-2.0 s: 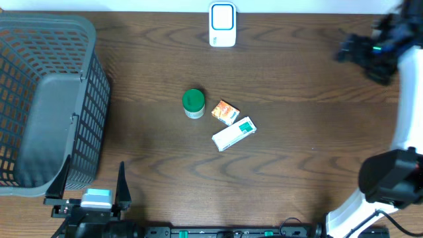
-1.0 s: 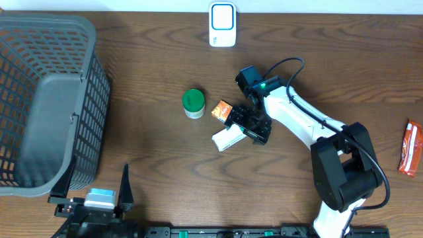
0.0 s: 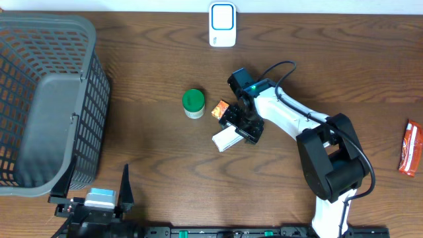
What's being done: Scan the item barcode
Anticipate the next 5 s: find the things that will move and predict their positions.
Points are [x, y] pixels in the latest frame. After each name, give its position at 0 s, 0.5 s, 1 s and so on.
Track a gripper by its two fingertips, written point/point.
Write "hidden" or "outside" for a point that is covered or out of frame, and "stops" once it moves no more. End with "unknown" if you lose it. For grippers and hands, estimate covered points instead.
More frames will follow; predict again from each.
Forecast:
white and green medicine box: [234, 134] [236, 136] [239, 139] [235, 146] [230, 155] [237, 141] [234, 114] [225, 62] [224, 24] [227, 8] [274, 33]
robot's left gripper: [80, 156]/[126, 165] [81, 157]/[127, 165] [81, 157]/[127, 166] [83, 156]/[128, 165] [83, 156]/[128, 165] [83, 156]/[128, 165] [83, 155]/[128, 165] [90, 155]/[132, 165] [94, 159]/[134, 170] stops
robot's right gripper: [225, 127]/[246, 140] [241, 127]/[252, 133] [241, 127]/[250, 132] [242, 134]/[250, 140] [233, 147]/[239, 155] [243, 136]/[247, 146] [236, 105]/[241, 114] [230, 31]/[234, 37] [234, 12]/[236, 18] outside [247, 1]/[250, 7]

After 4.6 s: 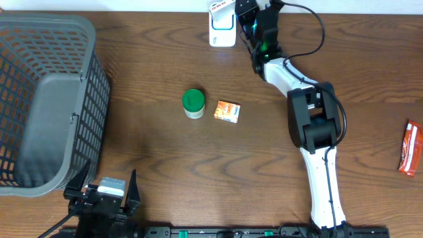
white and green medicine box: [229, 5] [285, 40] [342, 74] [381, 117] [401, 143] stops
small orange packet: [227, 112] [227, 112] [227, 112] [227, 112] [227, 112] [227, 112] [227, 112] [227, 112] [228, 113] [230, 119] [233, 125]
robot's right gripper: outside [254, 7]/[257, 15] [355, 47]/[364, 56] [414, 105]/[422, 113] [396, 82]/[421, 109] [265, 71]/[295, 80] [217, 100]/[247, 108] [217, 107]/[245, 115] [222, 109]/[240, 114] [223, 116]/[241, 120] [224, 119]/[240, 124]

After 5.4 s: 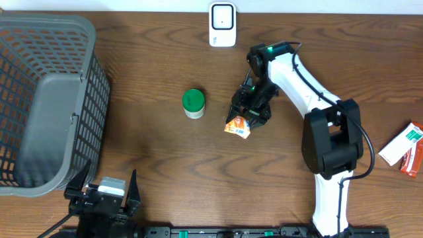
small orange packet: [238, 126] [229, 94] [229, 24] [230, 11] hidden hidden [395, 99] [387, 119] stops
robot's right gripper: [229, 122]/[244, 129] [220, 85]/[232, 88] [220, 20]/[232, 20] [225, 2]/[237, 3] [214, 8]/[225, 8] [312, 17]/[326, 19] [397, 88]/[408, 95] [389, 74]/[413, 97] [280, 11]/[311, 21] [194, 52]/[219, 75] [189, 72]/[206, 98]

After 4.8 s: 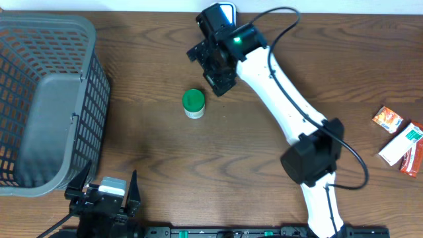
white jar with green lid: [194, 104] [194, 104] [194, 105] [196, 109] [204, 112] [219, 112] stops
robot's right gripper: [193, 62]/[212, 89] [184, 81]/[200, 106] [185, 92]/[200, 115] [187, 105]/[200, 119] [195, 116]/[214, 115] [209, 123]/[234, 106] [206, 106]/[241, 106] [213, 94]/[229, 121] [214, 101]/[223, 127] [211, 107]/[221, 120] [220, 120]/[237, 121]

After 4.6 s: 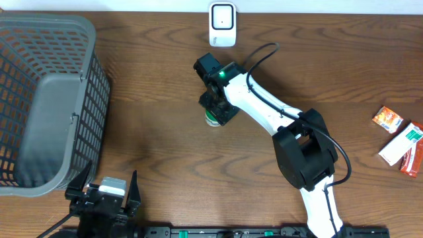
white jar with green lid: [215, 112] [219, 113] [222, 113] [222, 119] [220, 120] [219, 120] [219, 120] [219, 120] [221, 121] stops
robot's right gripper: [209, 108]/[221, 120] [226, 116]/[244, 114] [227, 107]/[244, 97] [213, 115]/[230, 101] [206, 111]/[238, 105] [203, 107]/[234, 114] [207, 121]/[233, 125] [205, 119]/[230, 124] [208, 120]/[227, 126] [210, 124]/[238, 117] [205, 123]/[236, 118]

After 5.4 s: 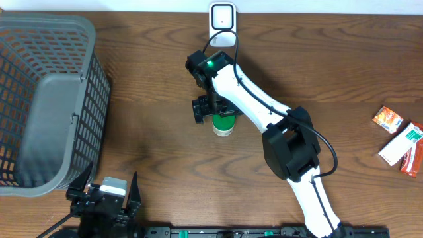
white jar with green lid: [223, 122] [223, 122] [223, 122] [223, 122] [223, 122] [220, 124] [215, 122] [209, 115] stops
robot's right gripper: [204, 122]/[234, 116] [205, 125]/[233, 116] [210, 128]/[232, 120] [209, 129]/[235, 120] [208, 127]/[234, 119] [208, 131]/[229, 123] [204, 124]/[222, 118] [194, 119]/[219, 109] [191, 116]/[219, 105] [195, 114]/[223, 103] [196, 116]/[223, 104]

